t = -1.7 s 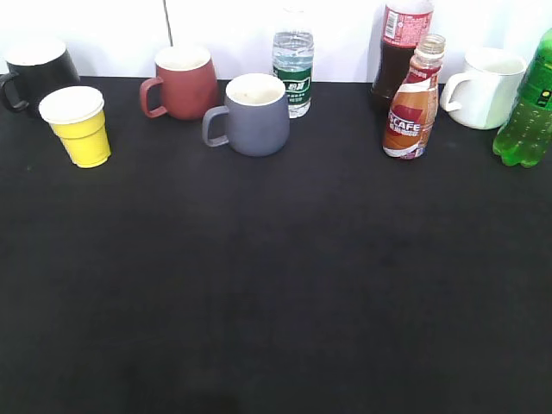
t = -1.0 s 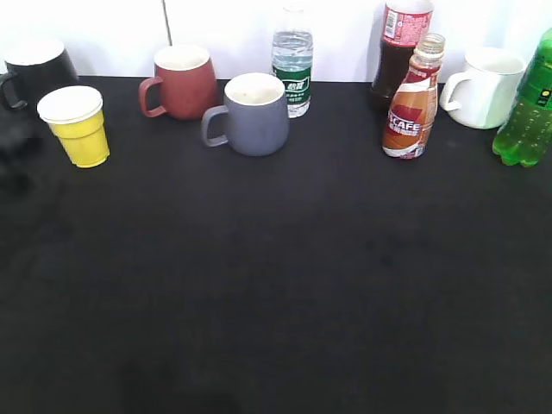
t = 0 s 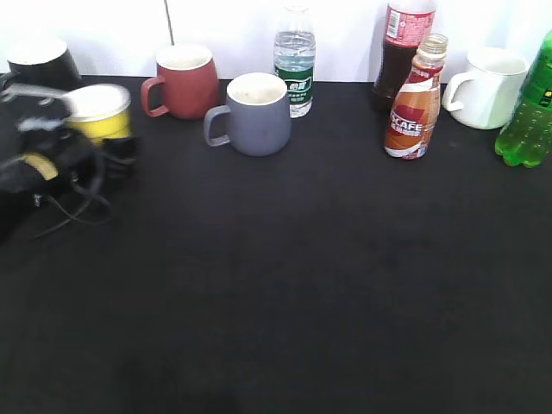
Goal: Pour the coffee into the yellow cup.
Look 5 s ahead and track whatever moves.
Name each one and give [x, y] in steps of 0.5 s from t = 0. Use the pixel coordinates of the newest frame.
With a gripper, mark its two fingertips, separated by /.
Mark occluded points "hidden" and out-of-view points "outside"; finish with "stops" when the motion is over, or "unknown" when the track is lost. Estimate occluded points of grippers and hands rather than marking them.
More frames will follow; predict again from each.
yellow paper cup: [101, 123] [180, 101] [242, 127] [267, 137] [267, 137] [267, 137] [269, 143] [306, 167] [365, 196] [367, 206] [369, 215]
brown Nescafe coffee bottle: [413, 101] [413, 101] [413, 101] [413, 101] [414, 100] [416, 98] [433, 85] [456, 82] [460, 103] [463, 101] [465, 98]
robot's left gripper: [104, 138]/[133, 142] [260, 133]/[279, 153] [286, 156]/[302, 180] [286, 156]/[302, 179] [286, 156]/[302, 179] [286, 155]/[302, 179] [287, 155]/[303, 179] [335, 189]/[348, 222] [376, 208]/[390, 248] [382, 230]/[391, 274] [382, 237]/[389, 282]
robot's right gripper: outside outside outside outside [403, 142]/[453, 138] [394, 133]/[438, 134] [390, 120]/[428, 121] [413, 138]/[459, 115] [439, 112]/[479, 57] [455, 93]/[490, 33] [458, 93]/[487, 32]

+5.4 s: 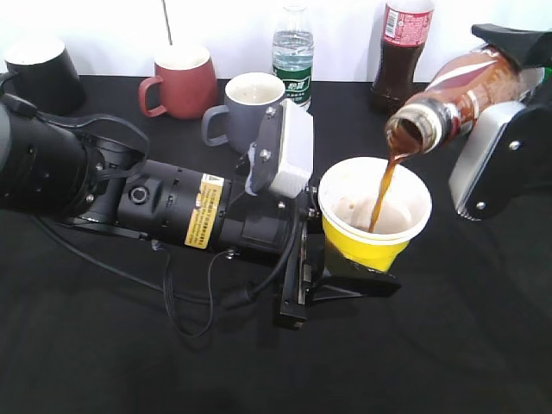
yellow paper cup: [371, 223] [372, 230] [372, 231] [365, 209] [348, 157] [244, 131] [151, 116] [149, 126] [148, 134] stops
brown Nescafe coffee bottle: [467, 97] [468, 89] [468, 89] [479, 80] [504, 56] [508, 52] [507, 52] [505, 53] [487, 69] [433, 113] [418, 124]
robot's left gripper: [383, 237]/[390, 283] [383, 246]/[388, 293] [384, 246]/[388, 293] [384, 246]/[389, 293] [375, 185]/[393, 219] [210, 114]/[227, 131] [162, 134]/[184, 147] [164, 143]/[185, 154] [146, 154]/[177, 169] [120, 145]/[154, 163] [115, 135]/[149, 155]
robot's right gripper: [459, 92]/[486, 32] [465, 81]/[493, 20] [468, 79]/[493, 19] [465, 91]/[488, 31] [439, 97]/[493, 66] [440, 94]/[494, 69] [440, 94]/[494, 69] [440, 92]/[494, 67] [426, 109]/[477, 89] [392, 143]/[433, 139] [385, 166]/[428, 165]

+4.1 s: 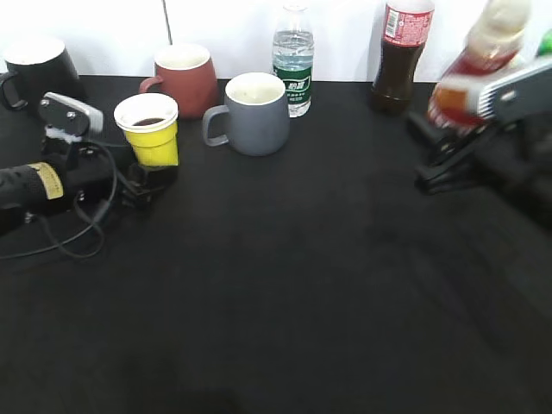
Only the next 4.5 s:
brown Nescafe coffee bottle: [476, 78] [425, 120] [417, 125] [408, 137] stops
robot's left gripper: [141, 157]/[173, 172] [118, 136]/[152, 156] [114, 137]/[148, 157] [135, 172]/[169, 191] [127, 178]/[163, 194] [66, 221]/[113, 224] outside stops
robot's right gripper: [417, 121]/[466, 103] [390, 149]/[430, 147] [384, 167]/[427, 166] [384, 166]/[430, 167] [381, 198]/[427, 199] [420, 214]/[470, 203] outside outside stops

